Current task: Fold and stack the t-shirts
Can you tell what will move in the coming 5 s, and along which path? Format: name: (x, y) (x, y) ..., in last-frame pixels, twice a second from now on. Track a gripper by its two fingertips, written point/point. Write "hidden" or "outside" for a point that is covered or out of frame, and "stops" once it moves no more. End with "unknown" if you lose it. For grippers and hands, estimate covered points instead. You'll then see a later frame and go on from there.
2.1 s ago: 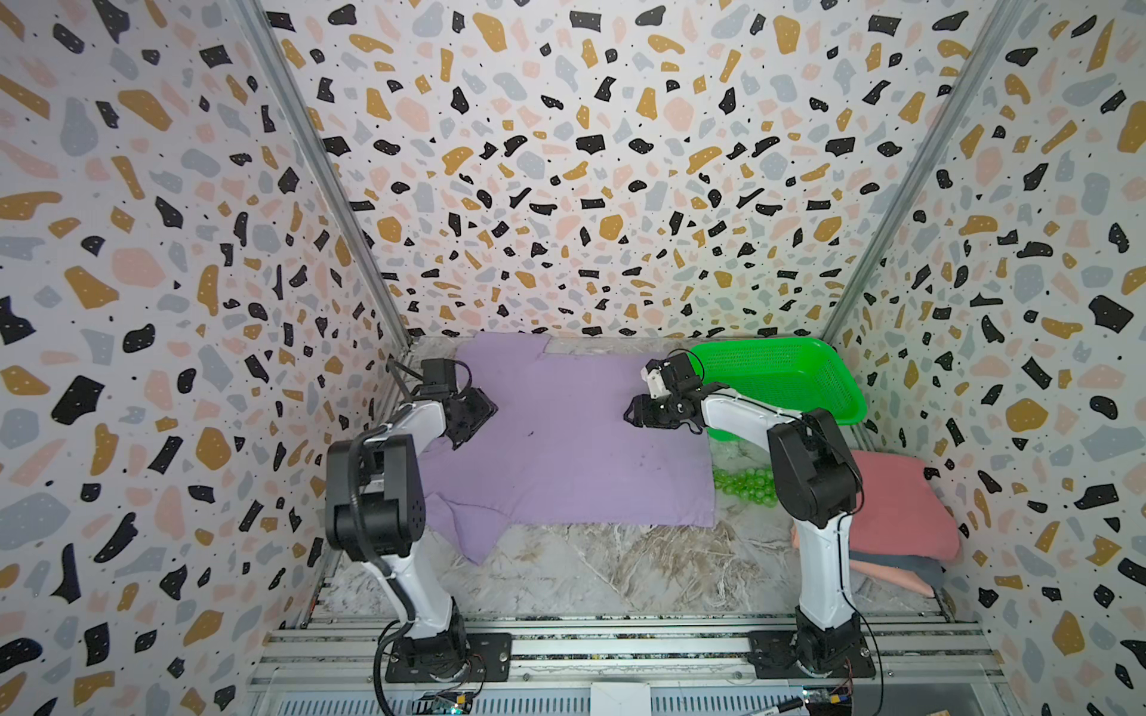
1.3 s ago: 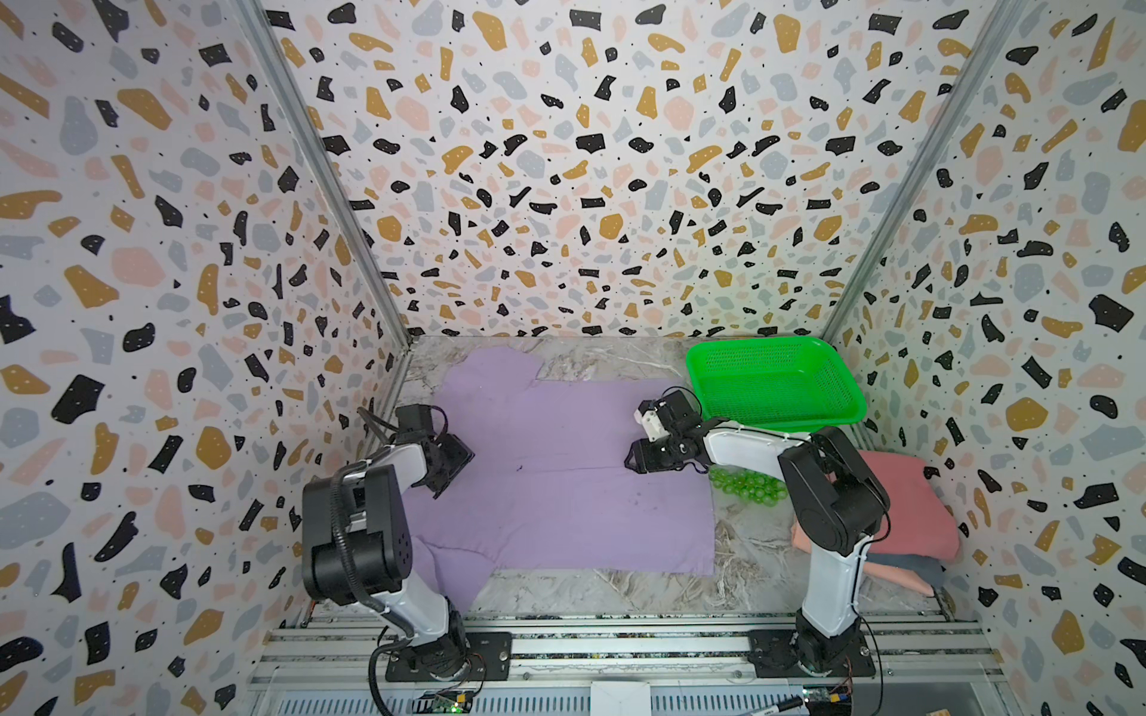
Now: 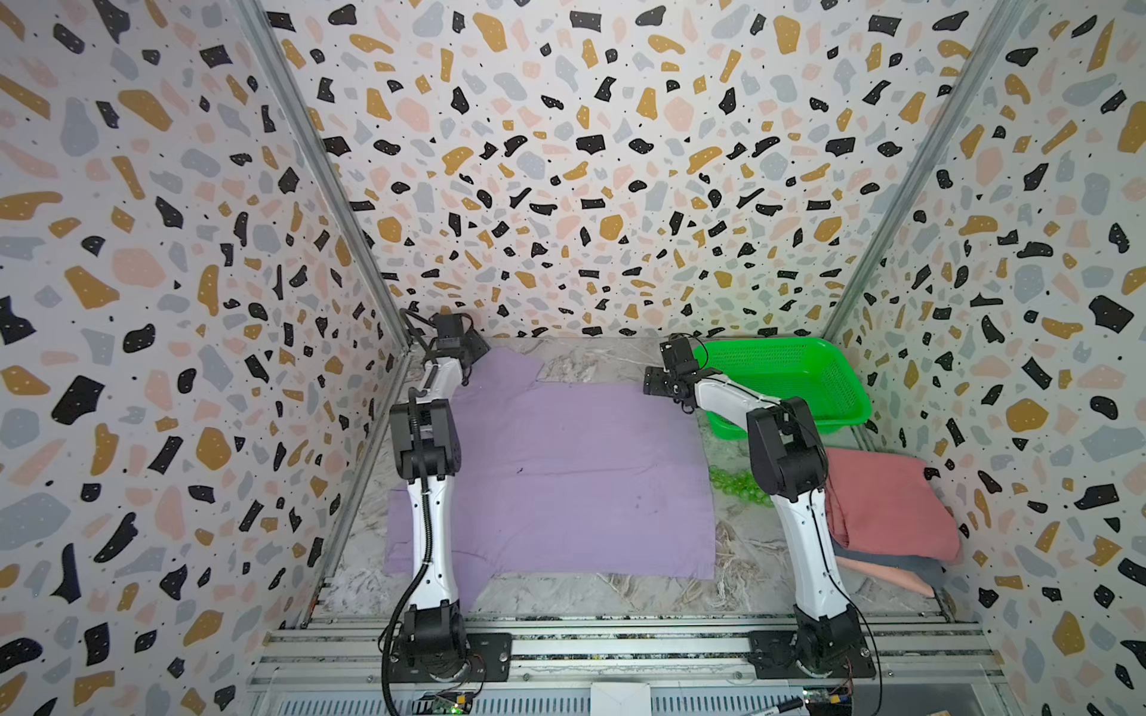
robot's left gripper: (470, 351)/(486, 338) (487, 350)/(494, 346) (484, 350)/(484, 350) (447, 331)/(447, 331) (438, 428)/(442, 426) (412, 443)/(432, 429) (448, 465)/(465, 454) (461, 462)/(462, 462) (444, 432)/(444, 432) (433, 437)/(433, 437) (391, 457)/(418, 440)
robot's right gripper: (647, 378)/(675, 382) (647, 376)/(672, 380) (655, 379)/(656, 379) (664, 373)/(664, 373) (681, 423)/(689, 422) (677, 420)/(703, 420) (659, 429)/(685, 427) (673, 424)/(700, 423) (669, 440)/(693, 434) (678, 440)/(681, 439) (687, 460)/(709, 452)

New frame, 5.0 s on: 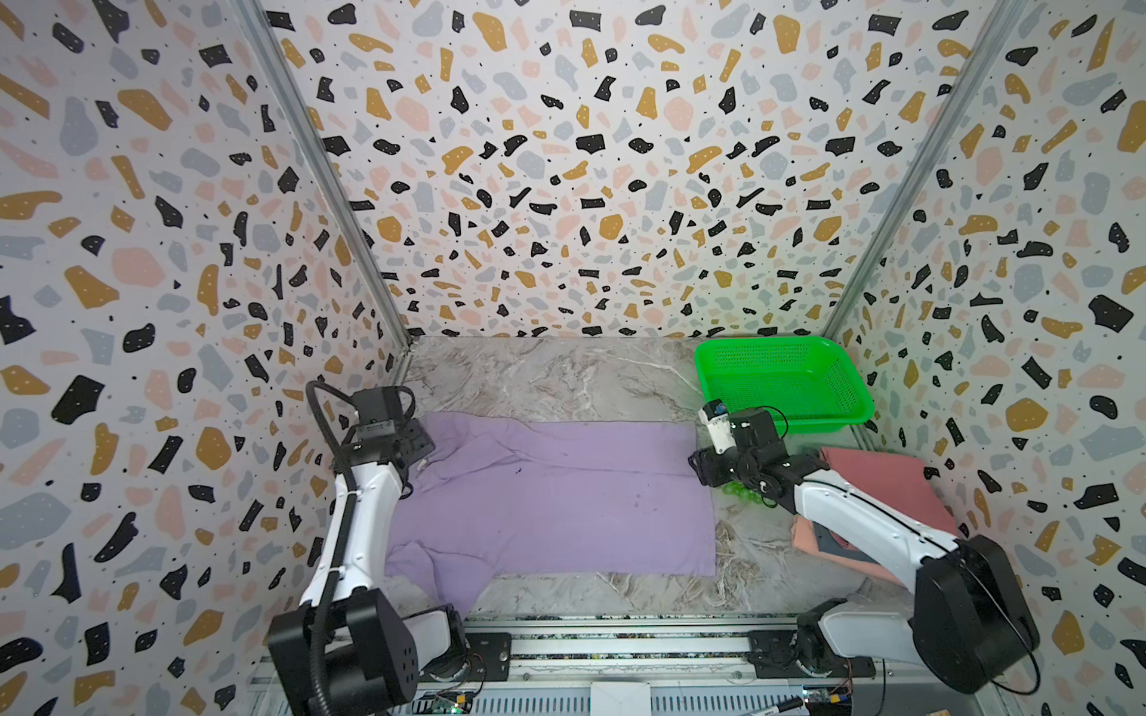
lavender t-shirt: (553, 499) (553, 499) (552, 486) (547, 436) stops
robot's left gripper: (388, 457)/(417, 439) (427, 457)/(453, 438) (442, 454)/(465, 435) (441, 404)/(461, 388) (426, 415)/(448, 396) (440, 512)/(462, 489) (440, 502)/(458, 484) (444, 492)/(444, 492) (442, 502)/(455, 490) (443, 496)/(456, 485) (449, 492)/(450, 491)
robot's right gripper: (689, 459)/(712, 452) (655, 440)/(676, 438) (633, 450)/(653, 449) (615, 378)/(632, 379) (631, 396)/(651, 397) (674, 462)/(700, 467) stops

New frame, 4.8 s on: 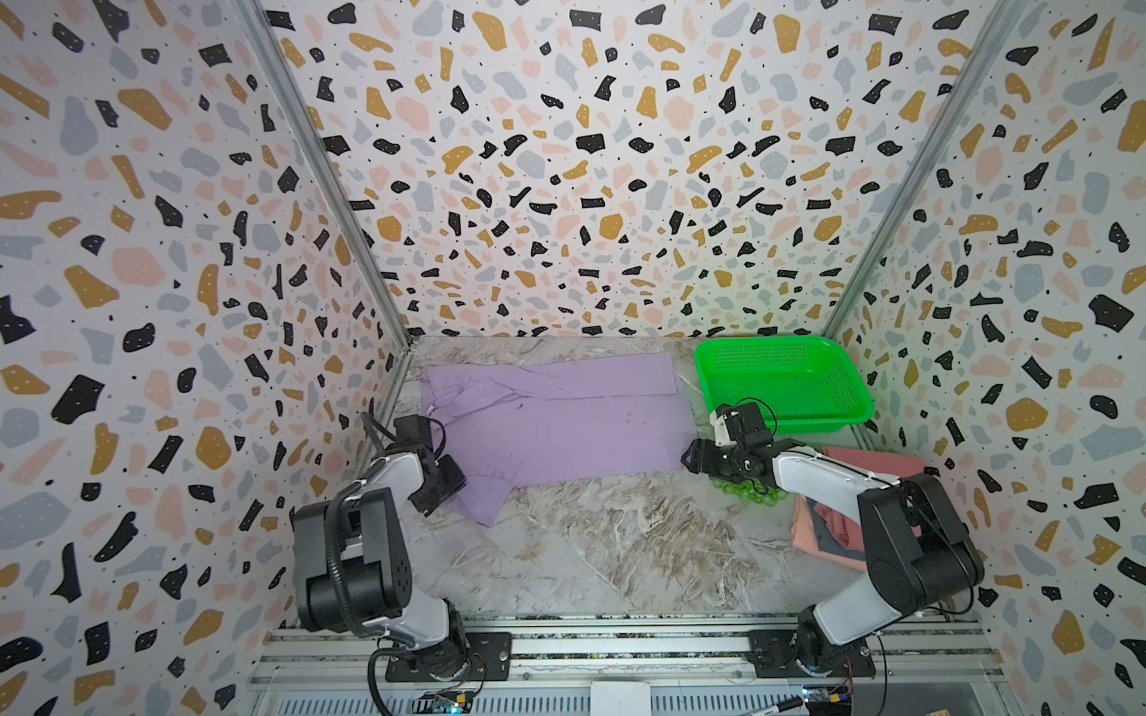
robot's left gripper: (443, 496)/(459, 484) (443, 492)/(443, 492) (420, 508)/(439, 492) (388, 528)/(403, 508) (403, 532)/(414, 513) (410, 511)/(410, 511) (416, 517)/(416, 517) (417, 516)/(417, 516) (413, 512)/(413, 512) (407, 515)/(407, 515) (390, 432)/(390, 432)
robot's right gripper: (681, 459)/(706, 466) (681, 459)/(705, 466) (680, 460)/(704, 466) (674, 448)/(698, 454) (669, 446)/(694, 454) (664, 454)/(692, 463) (668, 458)/(696, 467) (679, 462)/(701, 469) (682, 467)/(695, 469) (686, 476)/(687, 476) (686, 431)/(686, 431)

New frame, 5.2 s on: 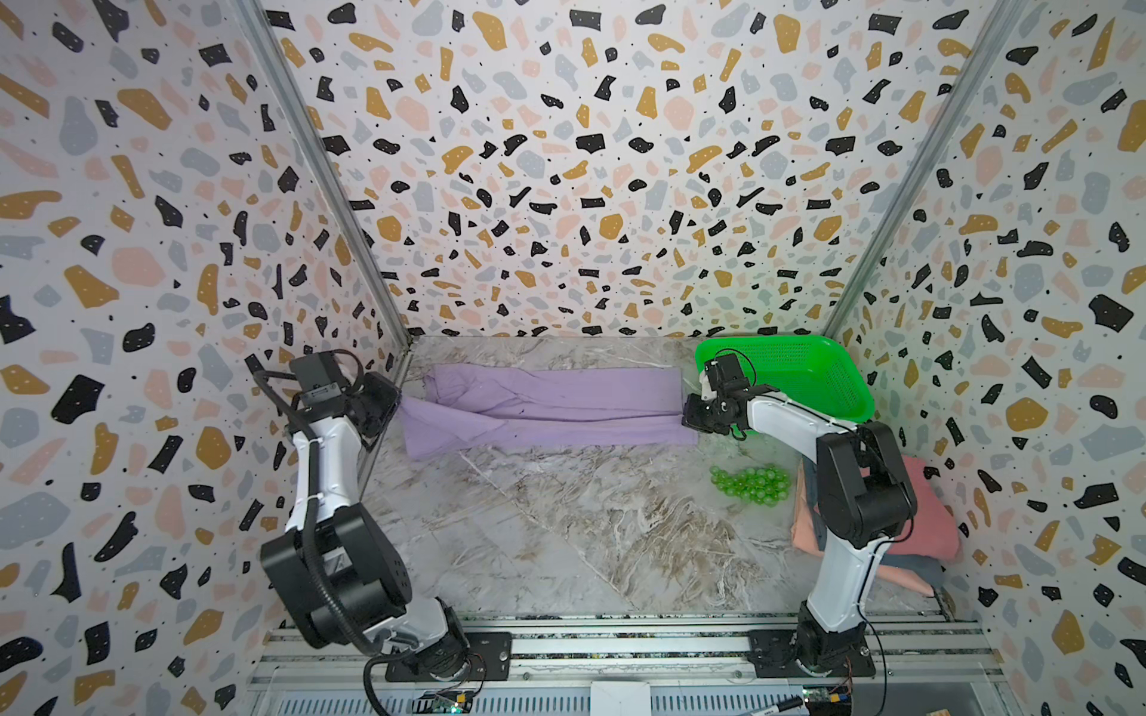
robot's left gripper: (400, 395)/(400, 395) (432, 360)/(434, 357) (435, 372)/(445, 360) (498, 425)/(509, 413) (523, 403)/(524, 401) (526, 377)/(527, 374) (521, 403)/(527, 397) (523, 406)/(529, 400) (525, 406)/(531, 399) (524, 413)/(532, 404) (531, 423)/(540, 414)
robot's right gripper: (684, 420)/(685, 421) (677, 397)/(686, 401) (671, 408)/(686, 414) (634, 414)/(647, 420) (637, 431)/(650, 437) (630, 413)/(643, 416) (657, 409)/(673, 415) (664, 419)/(681, 427) (658, 403)/(674, 411) (657, 386)/(672, 394) (658, 390)/(673, 398)

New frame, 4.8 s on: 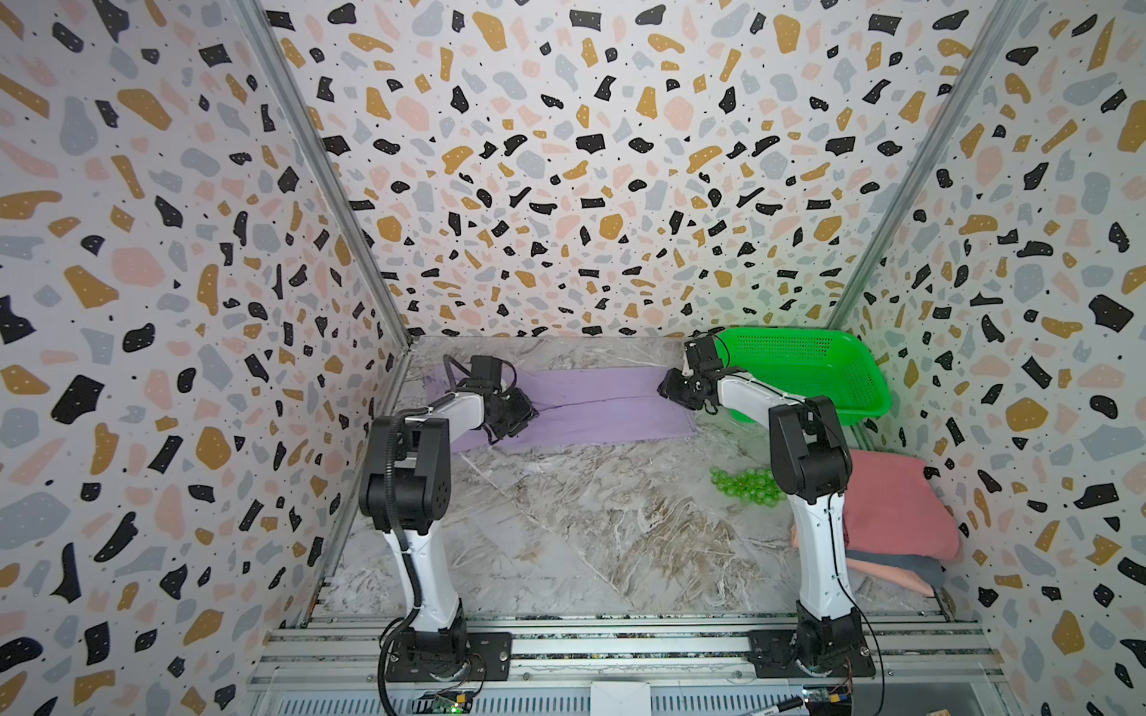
lavender t-shirt: (546, 406) (549, 405) (552, 403) (552, 401) (572, 446) (593, 454) (599, 456) stops
robot's left gripper: (529, 422)/(539, 413) (534, 405)/(543, 396) (509, 389)/(520, 377) (473, 407)/(486, 394) (508, 369)/(521, 359) (570, 373)/(584, 364) (579, 371)/(594, 362) (590, 370)/(603, 361) (589, 373)/(602, 362) (544, 475)/(565, 467) (551, 569)/(571, 564)
robot's right gripper: (657, 388)/(672, 396) (662, 399)/(677, 407) (654, 370)/(670, 376) (625, 392)/(640, 395) (598, 483)/(614, 483) (592, 508)/(609, 506) (600, 520)/(616, 516) (610, 523)/(626, 519) (616, 504)/(635, 501) (653, 535)/(672, 533) (659, 557)/(678, 555)

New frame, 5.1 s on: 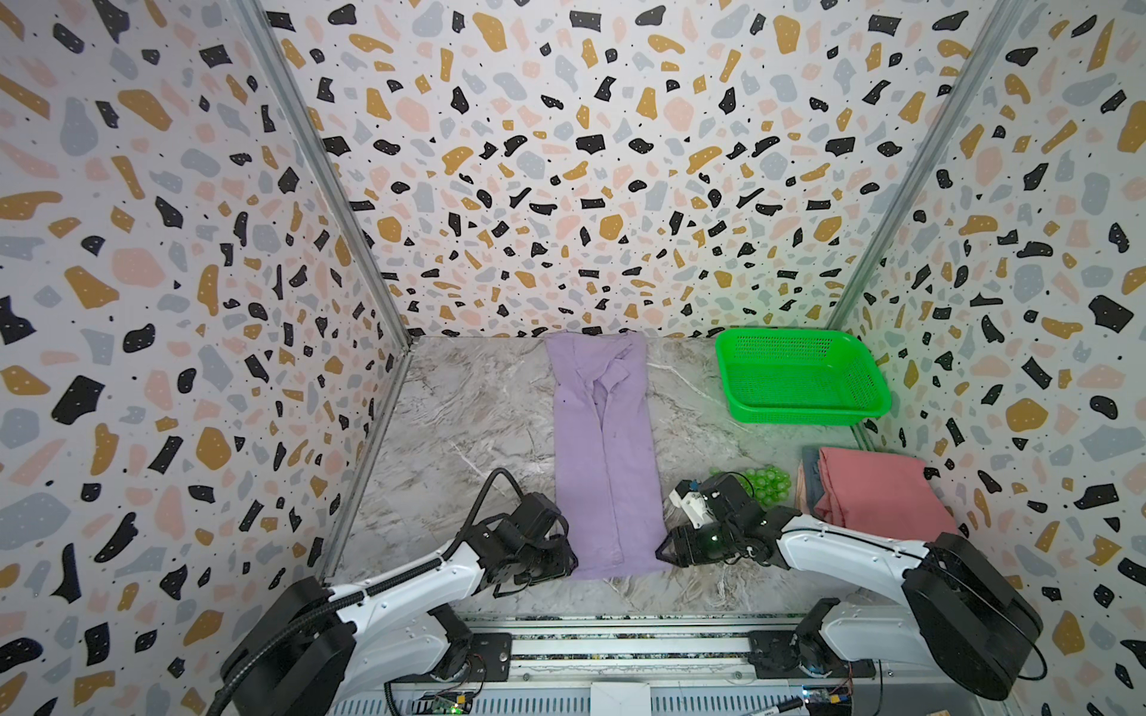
lavender t-shirt: (605, 456) (604, 454) (605, 433) (605, 417) (605, 409) (605, 406) (605, 406) (616, 449) (620, 427) stops
robot's left gripper: (559, 566)/(576, 561) (579, 564)/(579, 564) (586, 488)/(586, 488) (579, 420)/(579, 420) (534, 406)/(560, 392) (552, 491)/(575, 480) (583, 473)/(583, 473) (577, 512)/(577, 512) (593, 435)/(593, 435) (576, 380)/(589, 369) (551, 410)/(572, 396)
robot's right gripper: (657, 555)/(675, 554) (659, 576)/(659, 576) (645, 482)/(646, 482) (636, 423)/(636, 423) (654, 408)/(671, 416) (651, 470)/(669, 477) (651, 460)/(651, 460) (658, 511)/(659, 511) (656, 441)/(657, 441) (652, 384)/(663, 390) (643, 398)/(662, 402)

